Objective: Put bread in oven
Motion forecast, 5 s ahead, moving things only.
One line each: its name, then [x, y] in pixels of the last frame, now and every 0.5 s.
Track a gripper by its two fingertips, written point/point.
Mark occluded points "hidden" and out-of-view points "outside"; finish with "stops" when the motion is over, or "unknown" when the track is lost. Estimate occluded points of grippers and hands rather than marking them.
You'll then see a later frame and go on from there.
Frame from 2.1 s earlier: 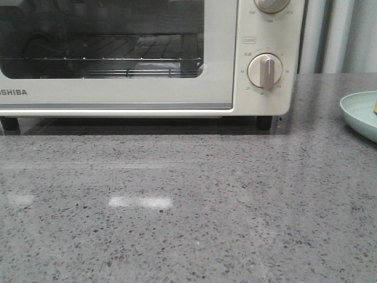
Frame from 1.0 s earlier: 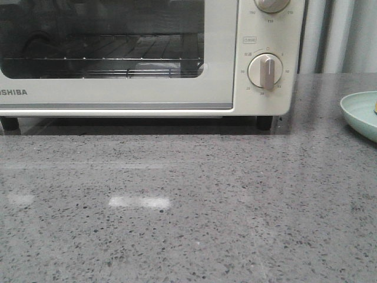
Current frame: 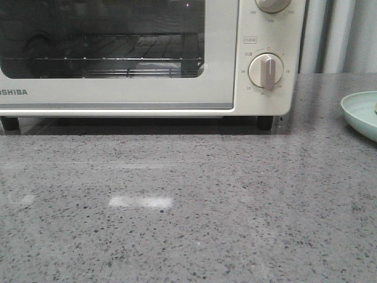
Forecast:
oven door with glass window: [117, 54] [117, 54] [117, 54] [117, 54] [117, 54] [117, 54] [119, 54] [120, 103] [121, 156] stops

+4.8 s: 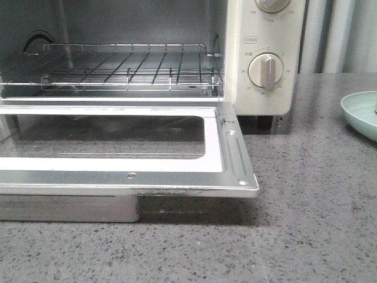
golden croissant bread: [376, 107] [376, 107] [376, 106] [373, 68] hidden hidden [318, 15] [203, 15] [132, 29] [138, 42] [142, 46]
black robot gripper: outside outside outside outside outside outside outside outside [113, 6]/[140, 6] [119, 25]/[146, 27] [117, 32]/[151, 26]

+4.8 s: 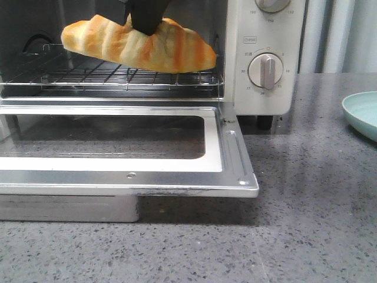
golden croissant bread: [140, 45] [146, 47] [150, 49] stops
black robot gripper: [121, 31]/[148, 34] [112, 35]/[157, 13] [106, 37]/[162, 0] outside outside outside outside outside outside outside outside

